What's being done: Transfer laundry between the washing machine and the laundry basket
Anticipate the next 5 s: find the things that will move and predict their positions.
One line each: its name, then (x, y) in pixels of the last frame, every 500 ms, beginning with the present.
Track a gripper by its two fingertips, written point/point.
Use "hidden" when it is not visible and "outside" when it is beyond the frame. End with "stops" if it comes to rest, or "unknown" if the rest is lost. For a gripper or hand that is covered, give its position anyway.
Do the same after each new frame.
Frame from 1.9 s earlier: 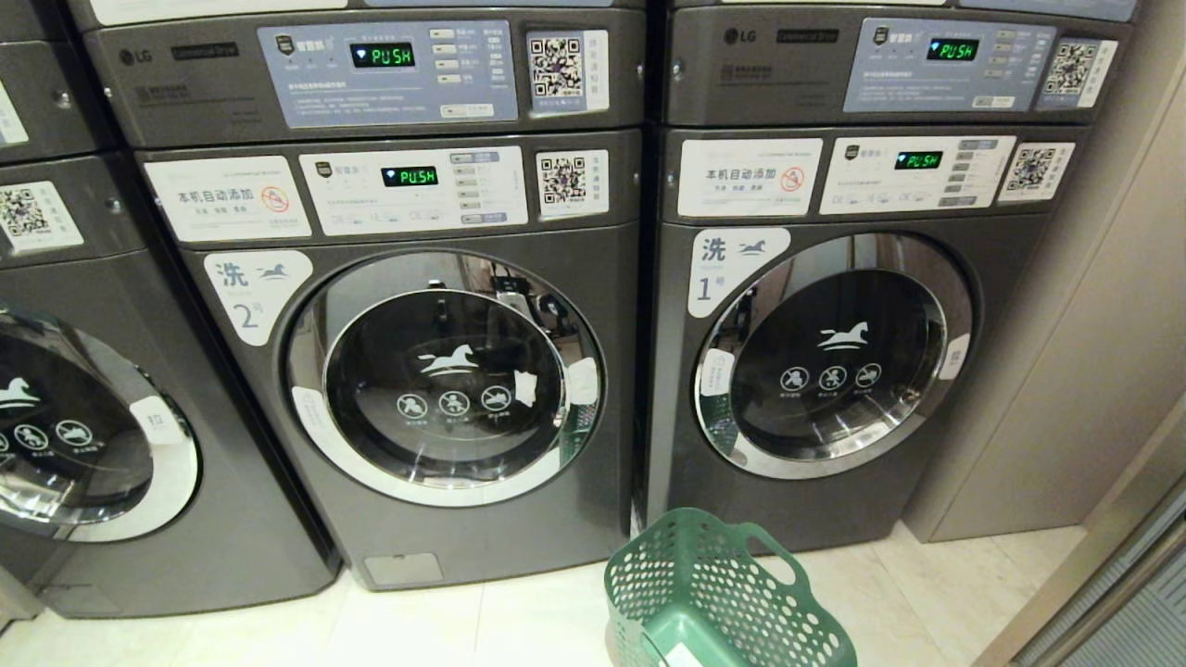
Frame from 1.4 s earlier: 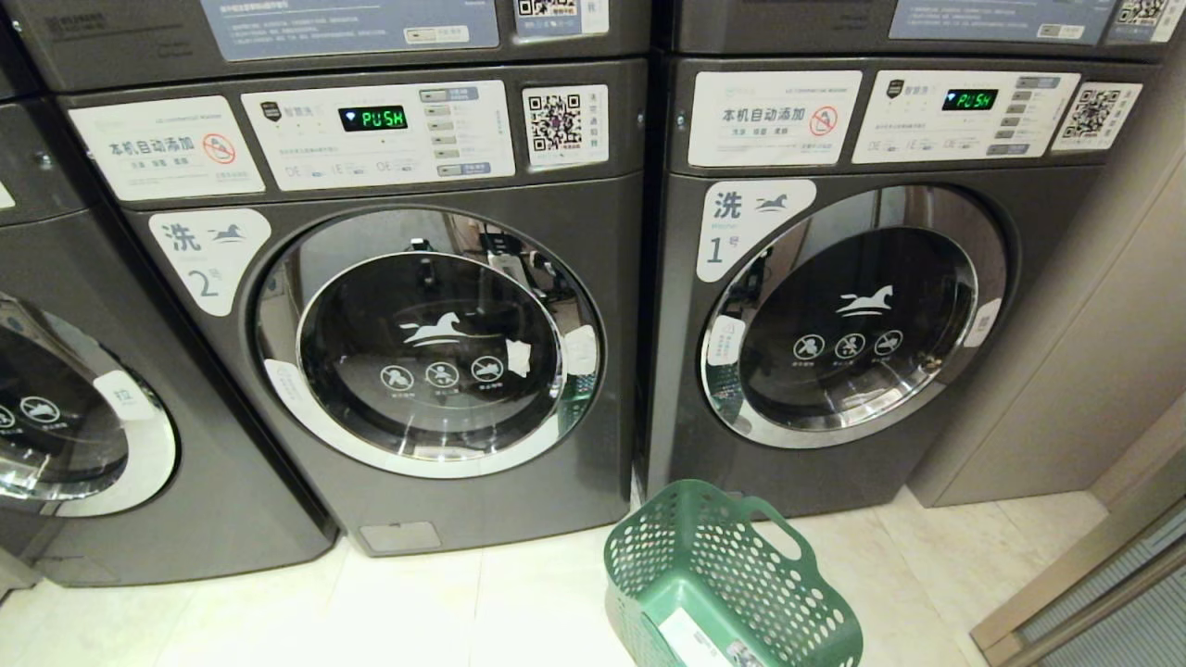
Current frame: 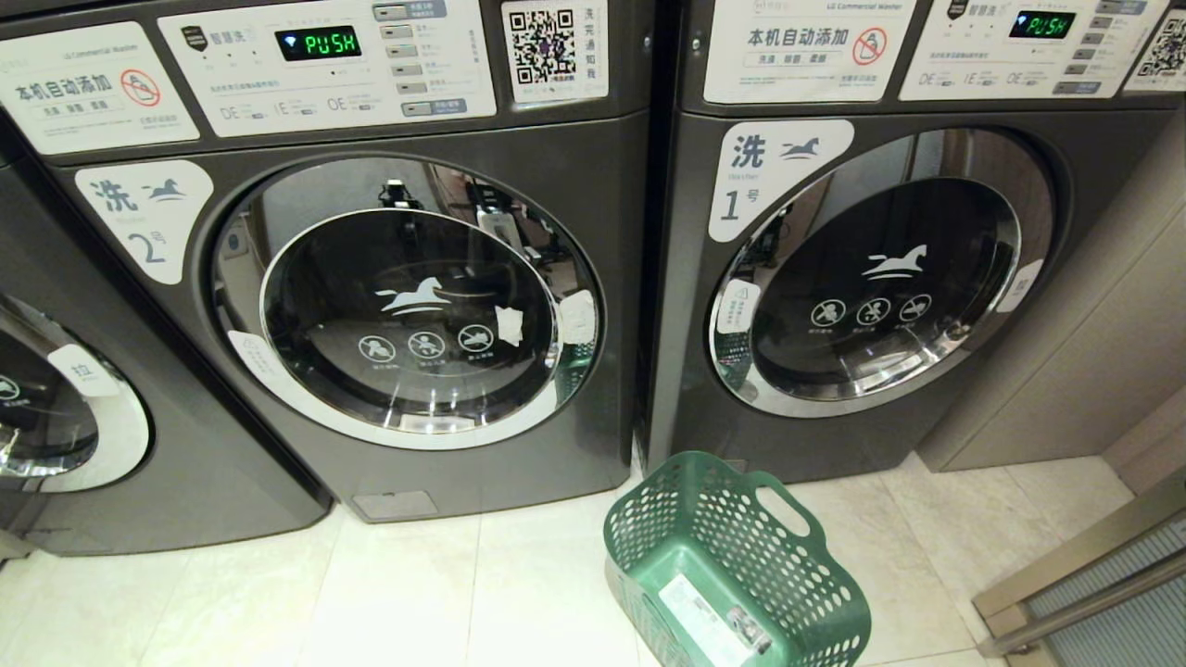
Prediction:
robot's left gripper: outside (53, 494)/(55, 496) (383, 387)/(386, 388) (527, 410)/(530, 411) (545, 427)/(568, 433) (528, 381)/(580, 392) (528, 341)/(582, 350) (528, 318)/(581, 328) (538, 320)/(585, 334) (547, 311)/(590, 328) (550, 314)/(592, 331)

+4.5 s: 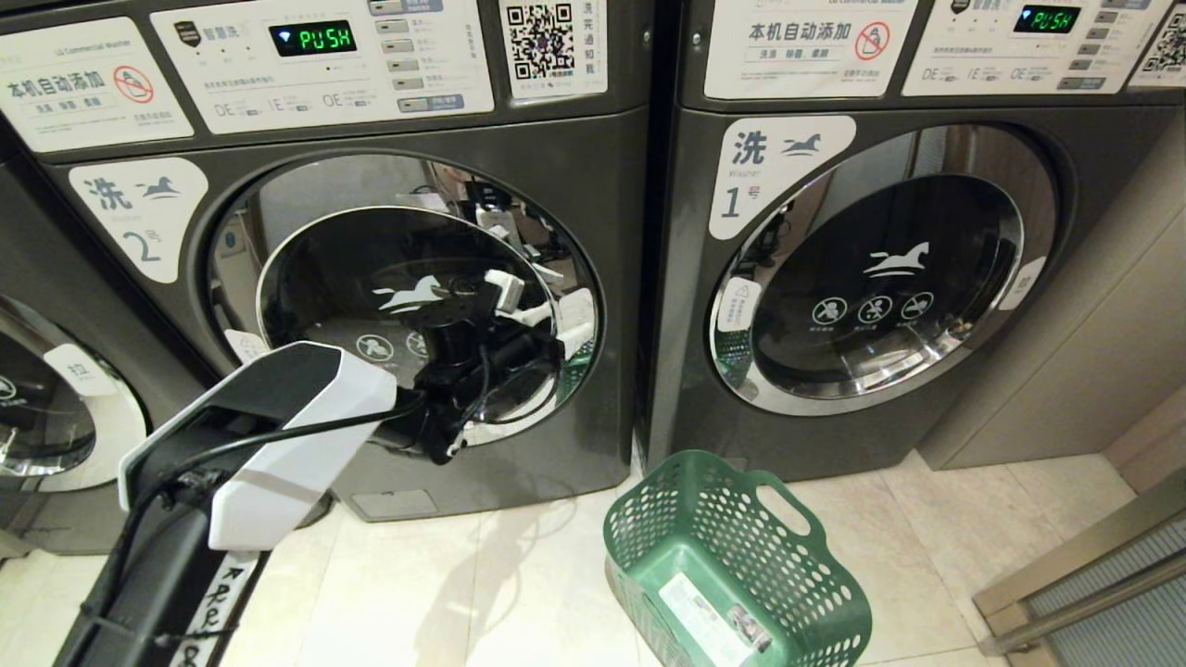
robot's left gripper: (547, 309)/(590, 327) (551, 315)/(593, 332) (561, 318)/(601, 337) (559, 316)/(601, 333) (547, 312)/(590, 328) (562, 317)/(605, 334) (573, 316)/(614, 335) (575, 332)/(612, 351) (594, 336)/(629, 358) (626, 341)/(658, 369) (609, 332)/(644, 357)

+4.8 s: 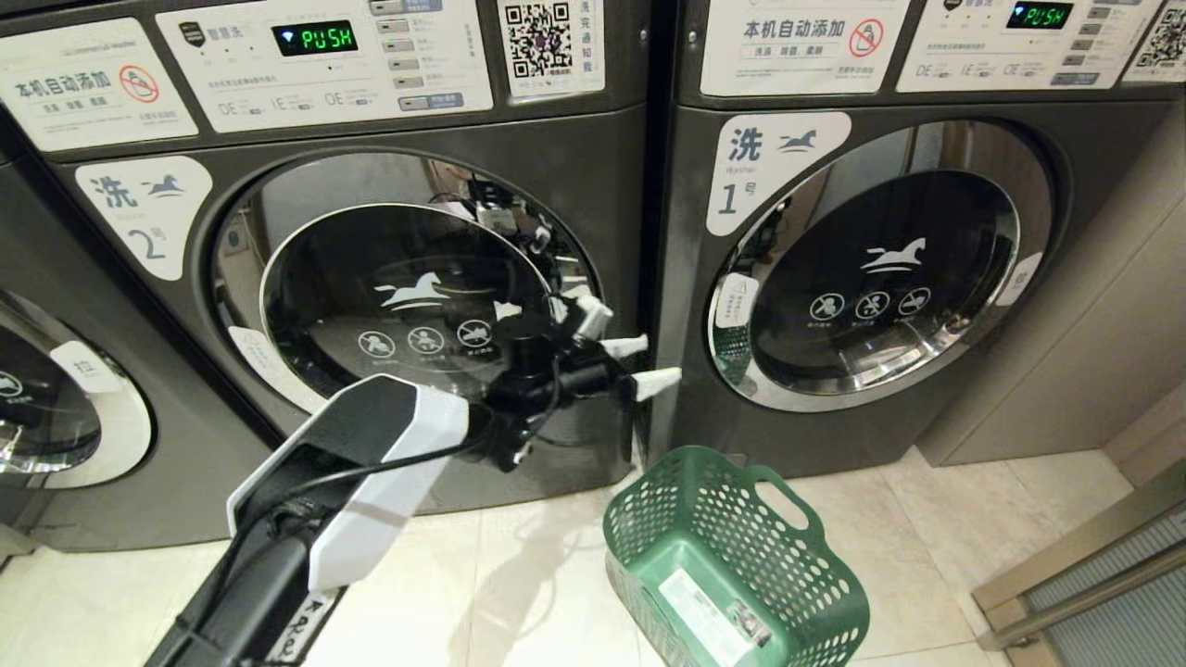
round chrome and glass washer door: (408, 304) (408, 304) (408, 304) (408, 304) (408, 304) (397, 323) (384, 343) stops
green plastic laundry basket: (730, 571) (730, 571) (730, 571) (730, 571) (730, 571) (743, 589) (760, 602) stops
robot's left gripper: (627, 337)/(659, 365) (585, 336)/(624, 358) (499, 343)/(552, 358) (447, 337)/(508, 349) (418, 352)/(481, 369) (373, 403)/(439, 421) (368, 440)/(434, 461) (456, 400)/(511, 429) (488, 371)/(540, 396) (511, 354)/(561, 377) (532, 351)/(580, 374)

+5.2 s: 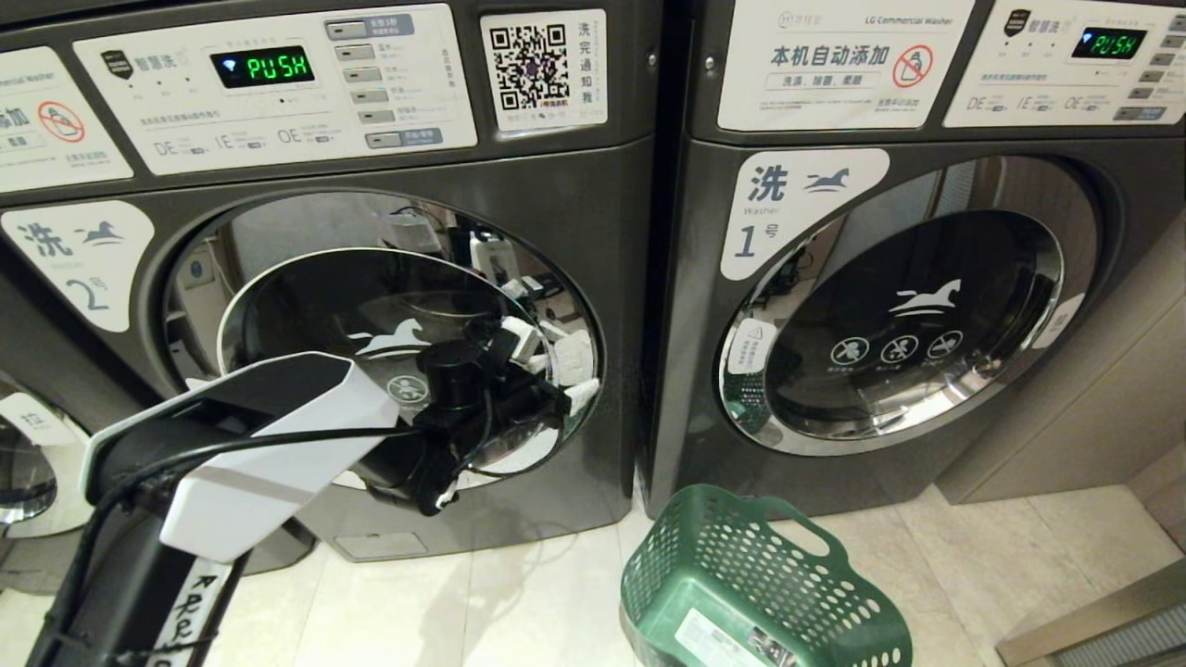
robot's left gripper: (546, 356)/(591, 380) (556, 365)/(598, 389) (566, 364)/(610, 388) (582, 364)/(628, 384) (597, 371)/(639, 398) (603, 393)/(641, 426) (587, 401)/(629, 430) (508, 393)/(554, 409) (445, 369)/(497, 379) (287, 316)/(363, 316) (387, 338)/(448, 358)

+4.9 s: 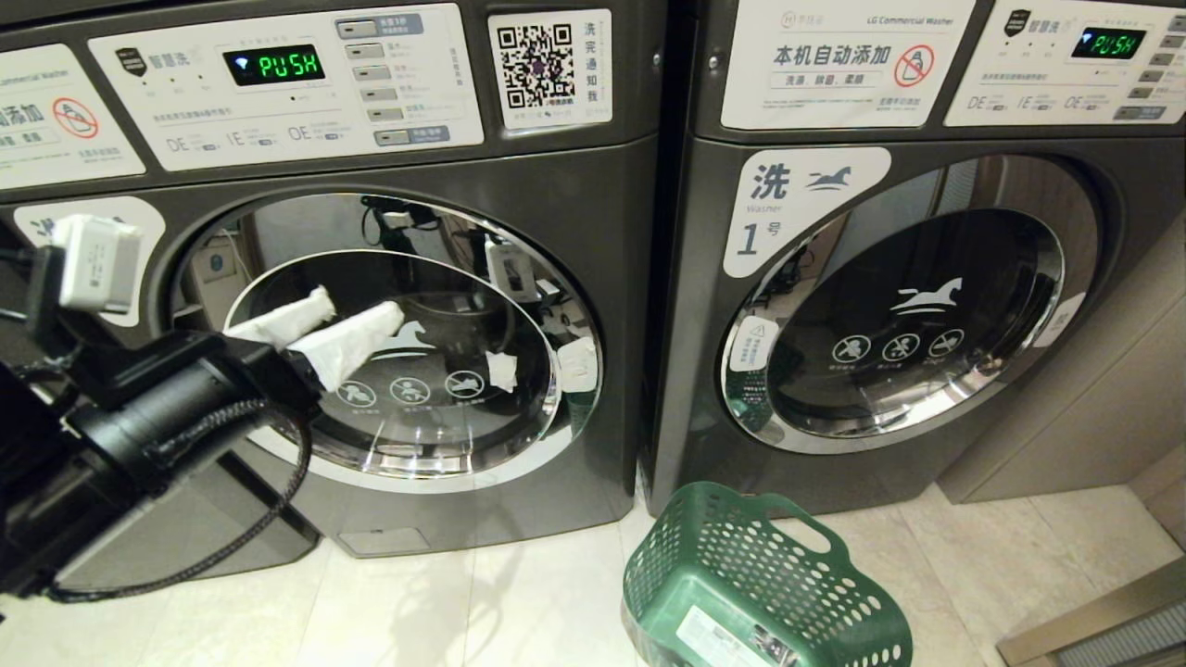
round chrome and glass washer door: (387, 345) (387, 345) (387, 345) (387, 345) (387, 345) (387, 345) (386, 346) (381, 353) (378, 360) (371, 379) (343, 421)
robot's left gripper: (324, 305)/(395, 313) (483, 392)/(537, 422) (524, 369)/(577, 389) (536, 364)/(588, 382) (540, 355)/(592, 371) (551, 353)/(602, 369) (558, 359)/(610, 377) (545, 381)/(598, 399) (391, 376)/(450, 376) (29, 250)/(138, 237) outside/(24, 146)

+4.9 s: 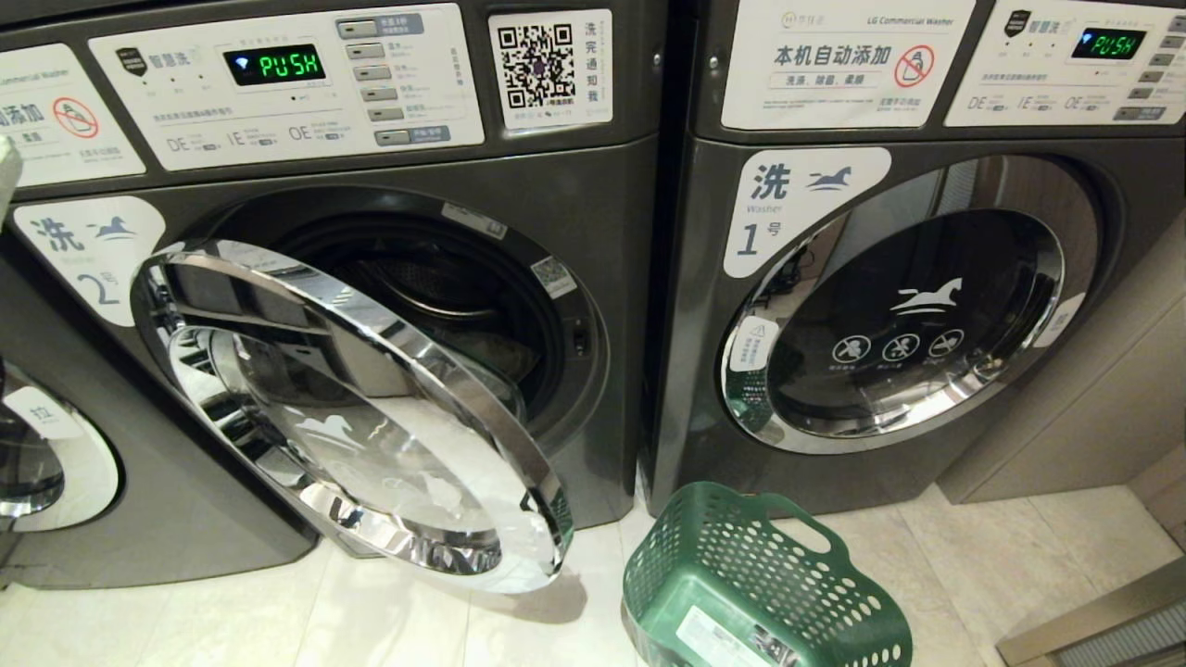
round chrome and glass washer door: (352, 413) (284, 469) (199, 510) (147, 528) (139, 529) (154, 524) (206, 492) (256, 461) (269, 460) (280, 459) (280, 459)
green plastic laundry basket: (762, 598) (762, 598) (762, 598) (762, 598) (762, 598) (761, 597) (757, 577) (752, 558) stops
robot's left gripper: outside/(25, 157) outside/(34, 106) outside/(69, 168) outside outside (5, 130)/(11, 134) (14, 141)/(20, 145) (67, 96)/(73, 100) (241, 221)/(245, 225) (356, 342)/(358, 346) (328, 346)/(331, 349)

